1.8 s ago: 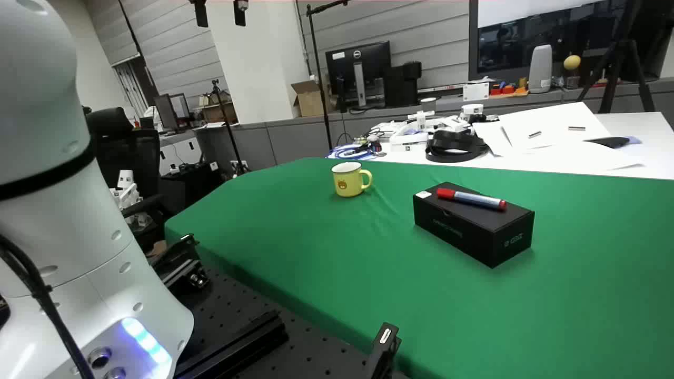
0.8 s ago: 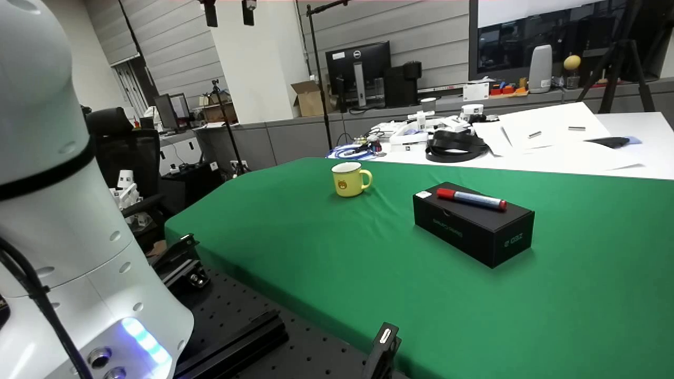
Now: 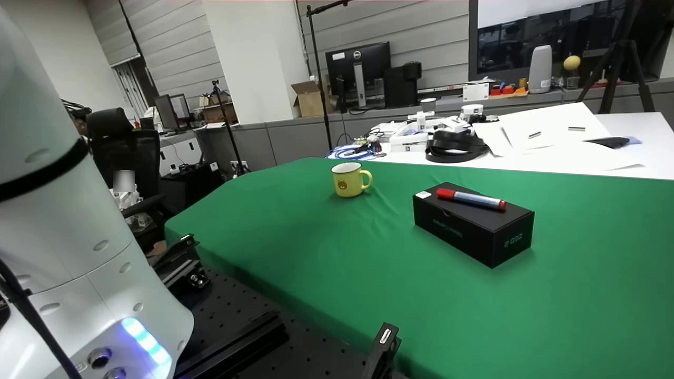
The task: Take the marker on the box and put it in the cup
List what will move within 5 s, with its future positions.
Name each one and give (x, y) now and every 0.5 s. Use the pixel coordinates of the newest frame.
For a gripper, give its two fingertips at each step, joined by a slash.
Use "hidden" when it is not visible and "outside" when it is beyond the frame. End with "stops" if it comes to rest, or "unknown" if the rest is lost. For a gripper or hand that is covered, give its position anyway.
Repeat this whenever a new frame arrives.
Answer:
gripper: outside outside outside (436, 19)/(420, 14) (455, 70)/(452, 63) (462, 115)/(475, 105) (450, 146)/(467, 130) (444, 164)/(452, 147) (445, 168)/(455, 150) (453, 197)/(471, 179) (458, 203)/(470, 192)

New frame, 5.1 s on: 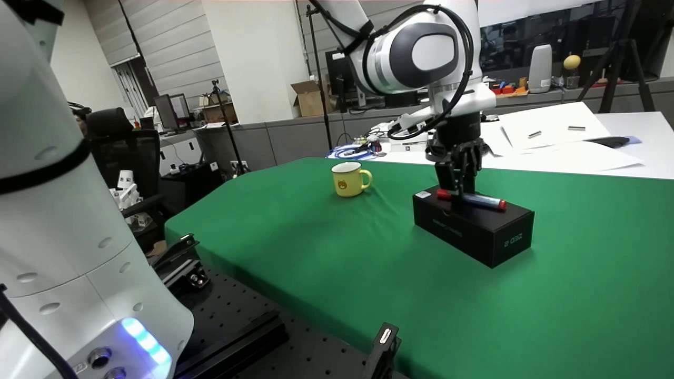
marker with red cap: (471, 199) (461, 192) (418, 171) (379, 152) (360, 146) (348, 142) (348, 141) (345, 141) (339, 139) (335, 145) (340, 159)
gripper: (459, 202)/(470, 192) (453, 193)/(457, 189) (419, 165)/(421, 161) (372, 153)/(373, 150) (346, 141)/(347, 139) (343, 144)/(344, 142) (343, 144)/(344, 141) (341, 143)/(342, 140) (334, 141)/(335, 139) (331, 146)/(332, 144) (334, 158)/(335, 155)

